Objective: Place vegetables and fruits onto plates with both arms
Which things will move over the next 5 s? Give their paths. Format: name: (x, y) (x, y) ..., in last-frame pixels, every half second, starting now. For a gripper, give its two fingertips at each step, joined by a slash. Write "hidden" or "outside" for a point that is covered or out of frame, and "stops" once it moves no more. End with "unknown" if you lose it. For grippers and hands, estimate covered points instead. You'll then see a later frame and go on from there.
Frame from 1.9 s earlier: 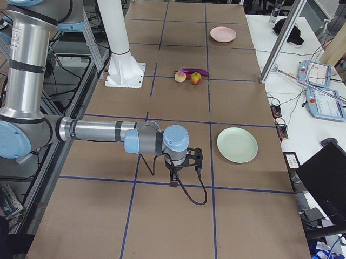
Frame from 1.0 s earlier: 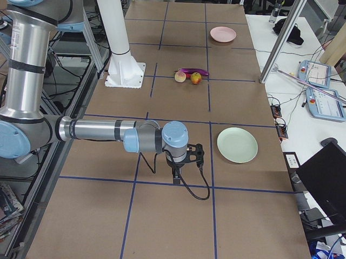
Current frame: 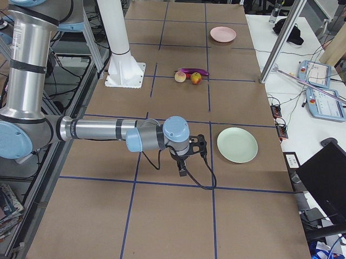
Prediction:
red-yellow pomegranate: (196, 78) hidden hidden hidden hidden (196, 78) (196, 78) (196, 78) (196, 78) (198, 77) (210, 89)
robot's right gripper: (180, 153)/(183, 172) (189, 131)/(192, 148) (200, 101)/(202, 116) (199, 78)/(199, 90) (202, 68)/(202, 77) (201, 68)/(201, 77) (198, 71)/(198, 80) (197, 72)/(197, 81) (195, 75)/(195, 83) (197, 75)/(197, 82) (200, 80)/(200, 88)

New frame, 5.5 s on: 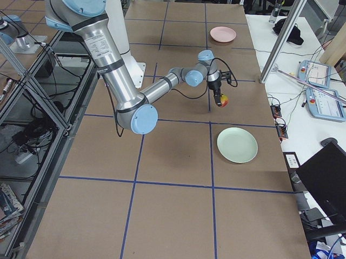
red-yellow pomegranate: (222, 100) (228, 119) (234, 138) (239, 154) stops
purple eggplant: hidden hidden hidden (193, 72) (193, 72) (193, 72) (200, 67) (218, 43) (223, 34) (223, 30) (223, 29)
robot's left gripper: outside/(187, 2) (193, 13)/(191, 15) (193, 38)/(191, 41) (189, 58)/(188, 63) (189, 66)/(188, 70) (190, 69)/(189, 73) (196, 67)/(196, 69) (213, 44)/(214, 46) (220, 31)/(221, 33) (221, 28)/(221, 31) (221, 25)/(223, 32)
robot's right gripper: (220, 98)/(220, 106) (237, 127)/(239, 135) (238, 148)/(240, 156) (237, 143)/(241, 153) (236, 137)/(241, 147) (236, 136)/(240, 146) (235, 124)/(239, 135) (216, 87)/(216, 99) (193, 71)/(190, 82) (183, 69)/(180, 79) (180, 70)/(177, 80)

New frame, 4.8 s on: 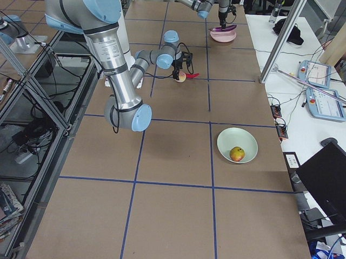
pale peach: (180, 77) (180, 77) (180, 77) (180, 77) (180, 77) (188, 84) (208, 104) (229, 123) (242, 136) (248, 141) (251, 143)
robot's left gripper: (221, 26)/(222, 32) (222, 25)/(224, 32) (223, 25)/(225, 31) (223, 24)/(225, 31) (223, 24)/(225, 30) (223, 26)/(225, 31) (212, 41)/(213, 46) (199, 55)/(198, 60) (189, 65)/(187, 71) (185, 71)/(183, 77) (185, 74)/(183, 79)
robot's right gripper: (181, 69)/(178, 80) (181, 71)/(177, 80) (183, 70)/(178, 79) (183, 72)/(179, 79) (183, 74)/(178, 81) (184, 76)/(181, 82) (207, 91)/(205, 98) (233, 122)/(232, 129) (241, 135)/(241, 142) stops

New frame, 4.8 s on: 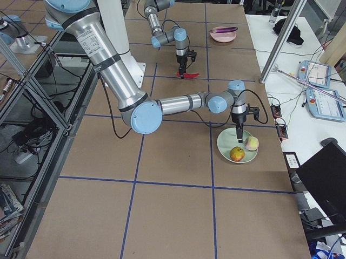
red chili pepper: (188, 75) (194, 71) (203, 60) (216, 43) (225, 31) (224, 33) (224, 35) stops
robot's left gripper: (185, 73)/(182, 79) (186, 75)/(186, 77) (205, 56)/(205, 58) (218, 35)/(219, 37) (220, 32)/(221, 35) (218, 30)/(220, 35) (211, 22)/(212, 26) (204, 6)/(202, 10) outside outside outside
robot's right gripper: (241, 133)/(240, 143) (241, 133)/(241, 142) (241, 120)/(241, 131) (234, 114)/(233, 128) (232, 115)/(231, 128) (228, 118)/(226, 131) (220, 132)/(219, 148) (195, 141)/(194, 159) (176, 152)/(175, 170) (173, 156)/(171, 174) (172, 158)/(171, 176)

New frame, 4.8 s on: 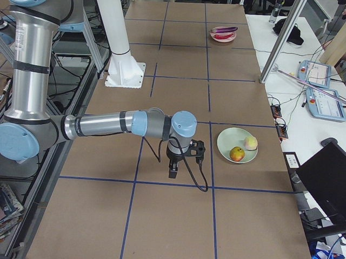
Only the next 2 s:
robot's right gripper: (173, 157)/(171, 175) (170, 163)/(169, 181) (170, 163)/(170, 182) (173, 160)/(173, 178) (174, 158)/(174, 177)

